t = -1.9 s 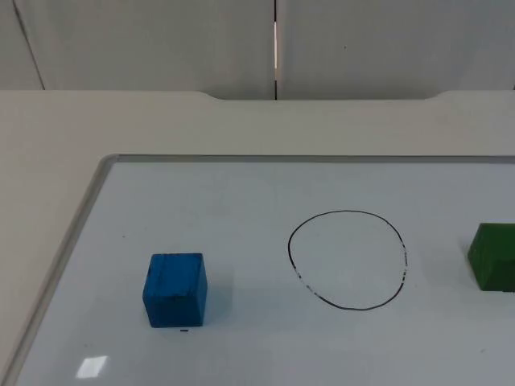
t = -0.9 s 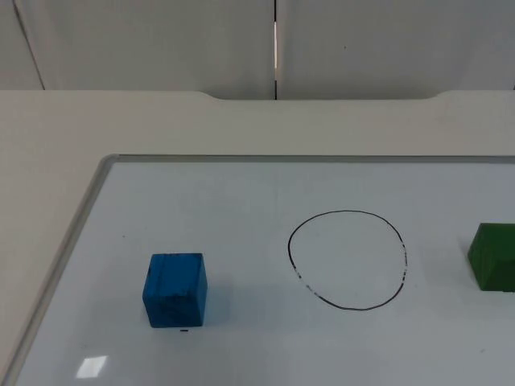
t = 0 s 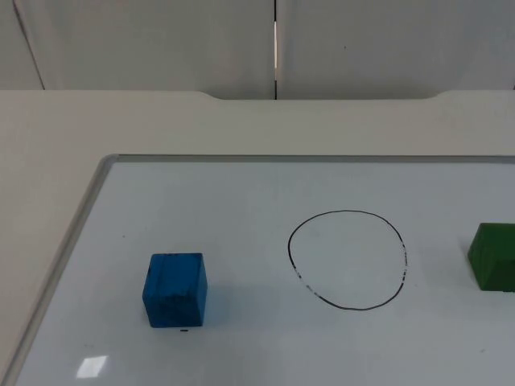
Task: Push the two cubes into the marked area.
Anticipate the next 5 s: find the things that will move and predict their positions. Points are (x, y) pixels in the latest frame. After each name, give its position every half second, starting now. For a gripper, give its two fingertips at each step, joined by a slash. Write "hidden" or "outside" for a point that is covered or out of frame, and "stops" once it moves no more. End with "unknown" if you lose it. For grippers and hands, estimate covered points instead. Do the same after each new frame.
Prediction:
blue cube: (175, 290) (175, 290) (175, 290) (175, 290) (175, 290) (184, 290) (196, 290) (209, 288) (221, 289) (228, 289) (234, 288)
robot's left gripper: outside (19, 228)/(19, 228) (92, 279)/(92, 279) (98, 315)/(98, 315) (116, 300)/(116, 300) (149, 312)/(149, 312) (167, 319)/(167, 319) (184, 291)/(184, 291) (189, 306)/(189, 306) (195, 313)/(195, 313) (206, 312)/(206, 312)

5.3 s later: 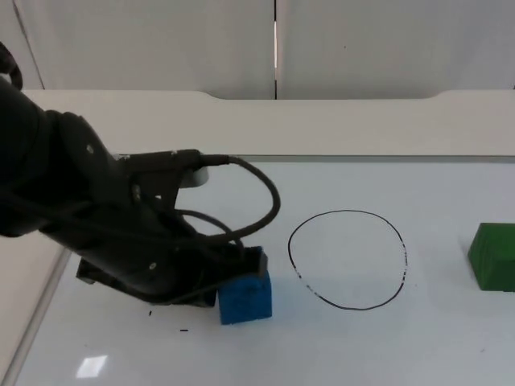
blue cube: (243, 285) (267, 286) (275, 285) (279, 277) (292, 272) (303, 269) (311, 266) (316, 261) (319, 259) (321, 257) (328, 253)
robot's left gripper: (212, 298)/(212, 298) (237, 316)/(237, 316) (254, 330)/(254, 330) (250, 309)/(250, 309) (267, 286)/(267, 286) (279, 297)/(279, 297) (284, 302)/(284, 302) (298, 282)/(298, 282) (298, 279)/(298, 279) (296, 286)/(296, 286) (316, 271)/(316, 271)

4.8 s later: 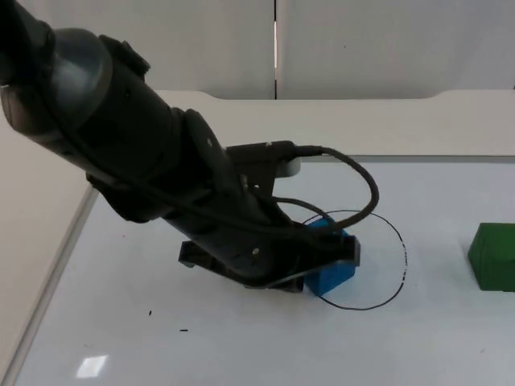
blue cube: (323, 256) (335, 249) stops
robot's left gripper: (304, 282)/(304, 282) (313, 280)/(313, 280) (270, 200)/(270, 200) (257, 57)/(257, 57) (240, 89)/(240, 89) (50, 80)/(50, 80) outside outside outside stops

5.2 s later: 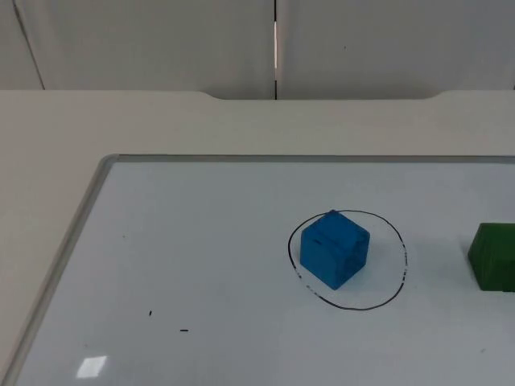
green cube: (501, 257) (501, 257) (501, 257) (501, 257) (501, 257) (501, 257) (500, 257) (497, 256) (492, 255) (476, 249) (461, 242)

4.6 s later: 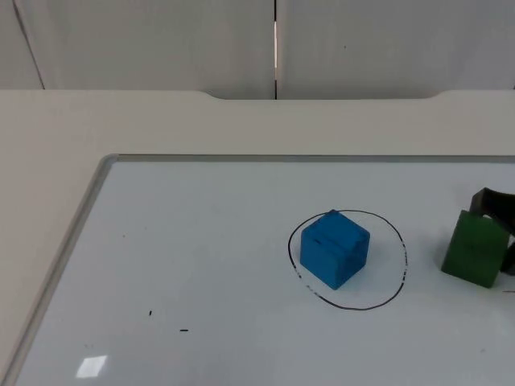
green cube: (476, 249) (458, 240) (434, 232) (434, 232) (424, 232) (413, 231) (404, 231) (398, 232) stops
robot's right gripper: outside outside (495, 227)/(495, 228) (495, 227)/(495, 228) (485, 221)/(485, 222) (463, 217)/(464, 217) (457, 222)/(457, 222) (454, 228)/(454, 229) (454, 222)/(454, 222) (457, 209)/(457, 210) (455, 213)/(455, 213)

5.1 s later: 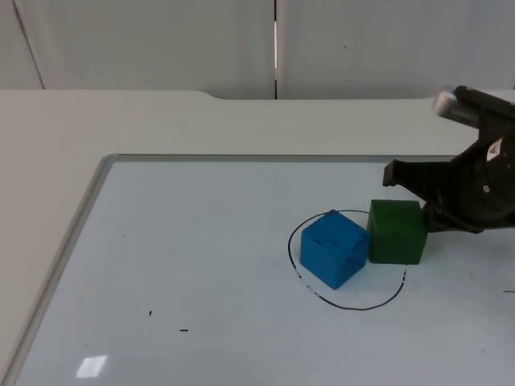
green cube: (398, 232) (380, 229) (374, 229) (369, 228) stops
robot's right gripper: (453, 213)/(453, 213) (436, 203)/(436, 203) (430, 202)/(430, 202) (416, 195)/(417, 195) (513, 140)/(513, 140) outside outside outside outside outside outside

